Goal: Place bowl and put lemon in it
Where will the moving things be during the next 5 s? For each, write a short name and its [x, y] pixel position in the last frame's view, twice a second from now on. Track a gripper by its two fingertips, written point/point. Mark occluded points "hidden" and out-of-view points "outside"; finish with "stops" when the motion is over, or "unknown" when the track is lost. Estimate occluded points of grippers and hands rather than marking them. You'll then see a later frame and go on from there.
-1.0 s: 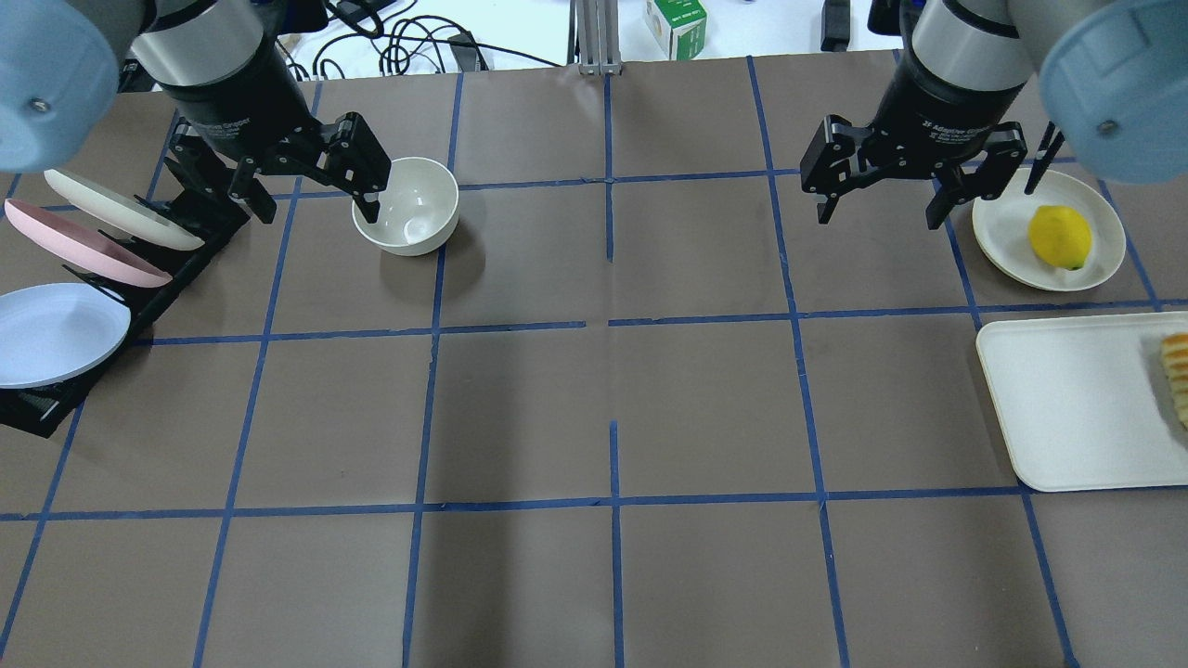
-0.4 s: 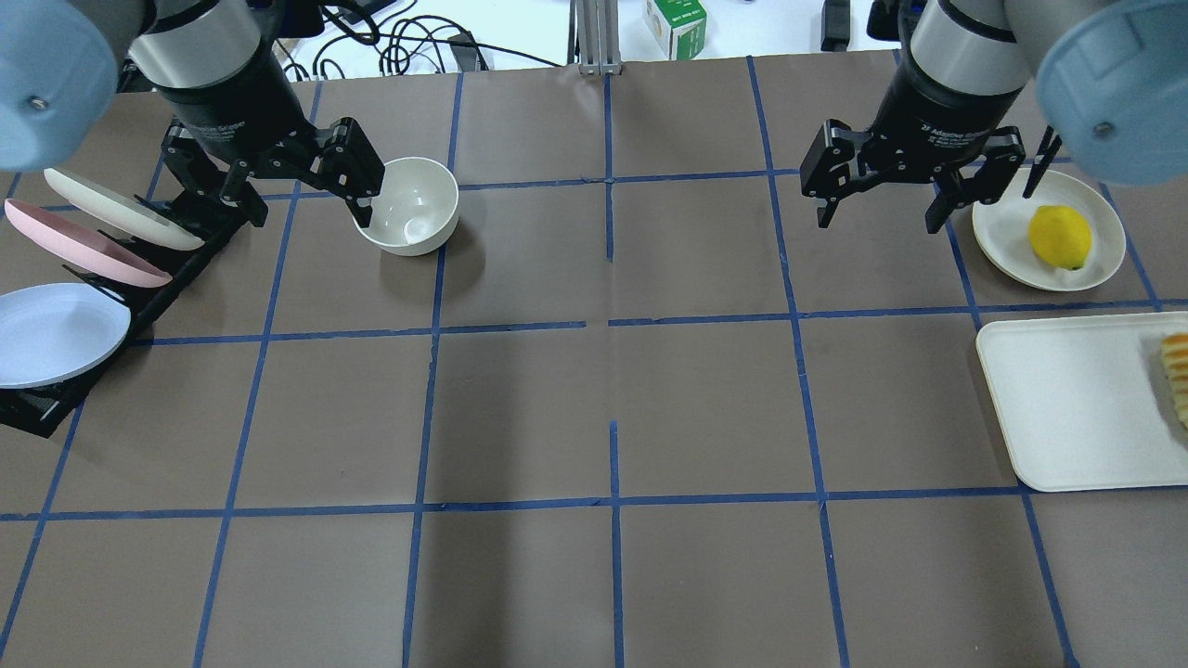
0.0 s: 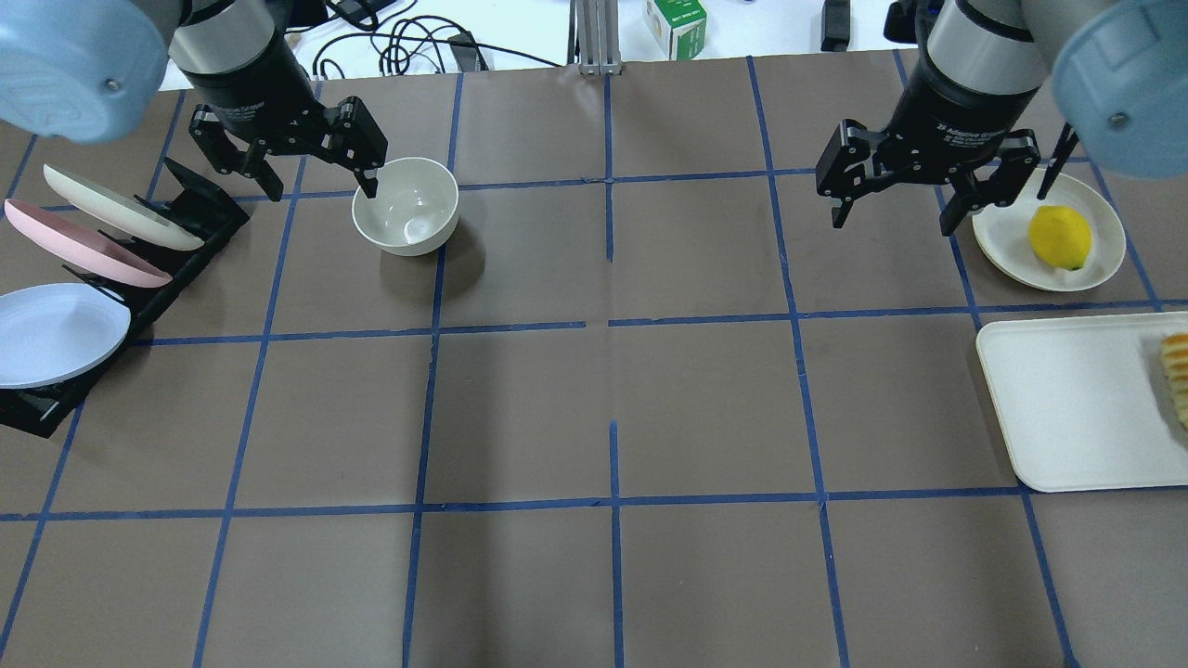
white bowl: [407, 206] [407, 206] [407, 206] [407, 206] [411, 204] [409, 208] [415, 204] [534, 230] [577, 257] [599, 280] [598, 285]
yellow lemon: [1060, 236] [1060, 236] [1060, 236] [1060, 236] [1060, 236] [1060, 236] [1060, 236] [1063, 237] [1058, 223] [1035, 209] [950, 205]
robot's left gripper: [284, 196]/[370, 193] [300, 177]/[371, 175] [326, 198]/[387, 197] [346, 221]/[403, 220] [361, 221]/[403, 219] [370, 218]/[370, 218] [373, 215]/[373, 215] [484, 239]/[484, 239] [554, 283]/[554, 283] [548, 292]/[548, 292] [550, 301]/[550, 301]
robot's right gripper: [839, 222]/[938, 230] [940, 204]/[1032, 210] [1020, 194]/[1106, 190] [1040, 208]/[1116, 195] [1036, 227]/[1104, 216] [1032, 238]/[1097, 228] [1027, 243]/[1092, 234] [1036, 243]/[1080, 237] [1051, 228]/[1097, 223] [1008, 209]/[1058, 206] [910, 200]/[963, 200]

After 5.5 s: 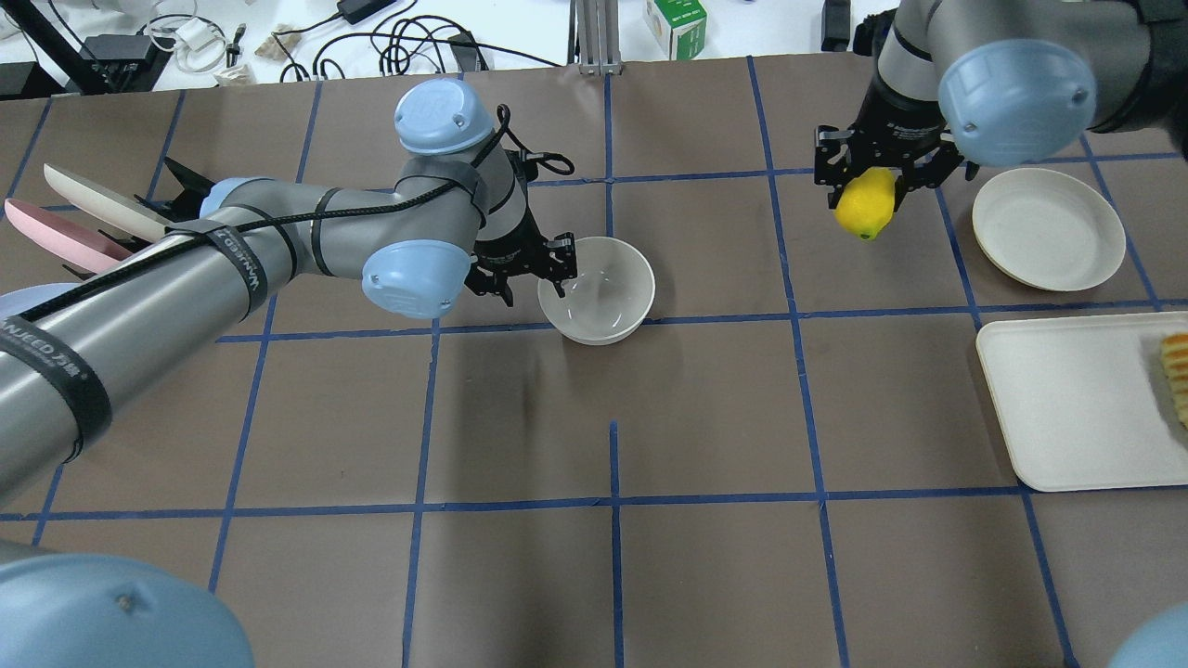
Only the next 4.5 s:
yellow lemon: [865, 200] [776, 216] [690, 232] [636, 263] [601, 286] [600, 298] stops
robot's left gripper: [517, 300]/[555, 293] [402, 254]/[474, 251] [328, 230]/[408, 233] [308, 242]/[394, 241] [289, 240]/[380, 240] [281, 246]/[373, 247] stops
robot's right gripper: [835, 205]/[888, 207] [755, 216]/[807, 221] [664, 232]/[713, 239] [603, 260]/[649, 267] [580, 284]/[624, 290] [581, 299]/[624, 305] [581, 303]/[625, 309] [571, 292]/[637, 300] [629, 243]/[702, 251] [791, 199]/[882, 215]

